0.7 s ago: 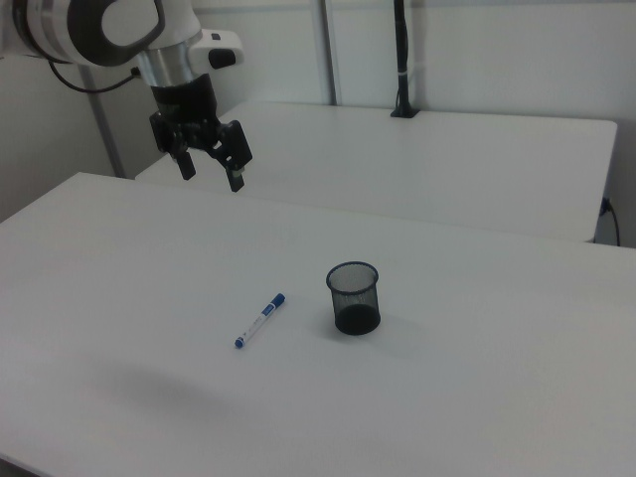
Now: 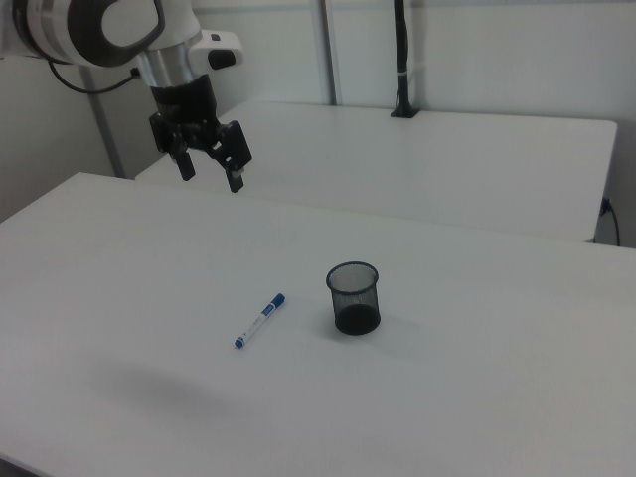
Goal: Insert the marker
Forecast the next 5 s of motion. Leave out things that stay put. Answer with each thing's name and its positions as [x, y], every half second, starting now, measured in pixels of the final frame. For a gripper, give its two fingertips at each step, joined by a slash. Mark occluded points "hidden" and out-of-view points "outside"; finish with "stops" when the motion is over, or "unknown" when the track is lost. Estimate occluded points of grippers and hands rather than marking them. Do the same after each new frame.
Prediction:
blue and white marker: [260, 321] [260, 321] [260, 321] [260, 319] [259, 318] [293, 296] [329, 272] [365, 247] [365, 262] [362, 276] [361, 282]
gripper: [238, 189]/[194, 179] [259, 220]/[208, 218] [298, 263]/[258, 256] [293, 307]/[260, 297] [282, 307]/[275, 304] [304, 253]/[297, 250] [364, 201]/[357, 199] [388, 217]/[381, 214] [379, 240]/[371, 237] [386, 227]/[357, 216] [361, 203]/[324, 188]

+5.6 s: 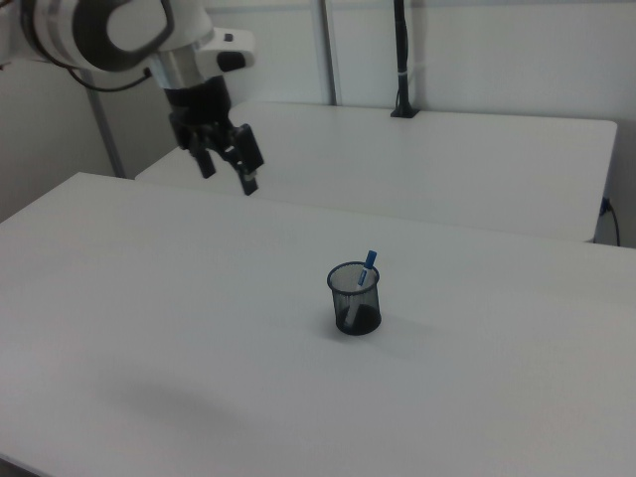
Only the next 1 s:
gripper: [251, 192]/[212, 177] [235, 202]/[193, 190] unknown

